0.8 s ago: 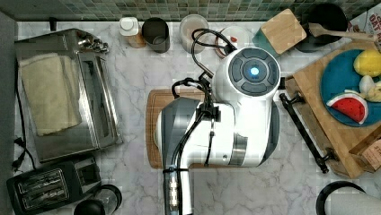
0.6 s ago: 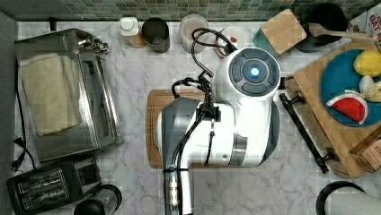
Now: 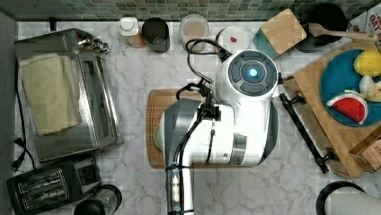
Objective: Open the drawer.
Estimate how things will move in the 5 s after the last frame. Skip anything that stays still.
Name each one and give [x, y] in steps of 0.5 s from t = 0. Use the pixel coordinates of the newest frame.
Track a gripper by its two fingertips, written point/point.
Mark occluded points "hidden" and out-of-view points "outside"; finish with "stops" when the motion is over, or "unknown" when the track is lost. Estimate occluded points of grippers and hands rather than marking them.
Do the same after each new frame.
gripper: [237, 110]/[210, 93] [243, 121]/[213, 114] [258, 131]/[230, 134] [288, 136]/[261, 144] [296, 133]/[272, 146] [299, 123]/[276, 138] [303, 121]/[280, 136] [310, 130]/[288, 143] [313, 131]/[291, 143] [308, 127]/[286, 140] [304, 127]/[285, 142]

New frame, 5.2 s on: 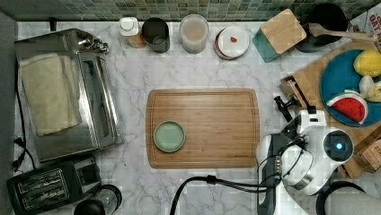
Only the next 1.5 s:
wooden drawer with black handle: [340, 113] [333, 117] [316, 127] [299, 136]
gripper: [303, 129]/[285, 145] [299, 132]/[281, 148] [283, 142]/[263, 155] [255, 153]/[235, 165]

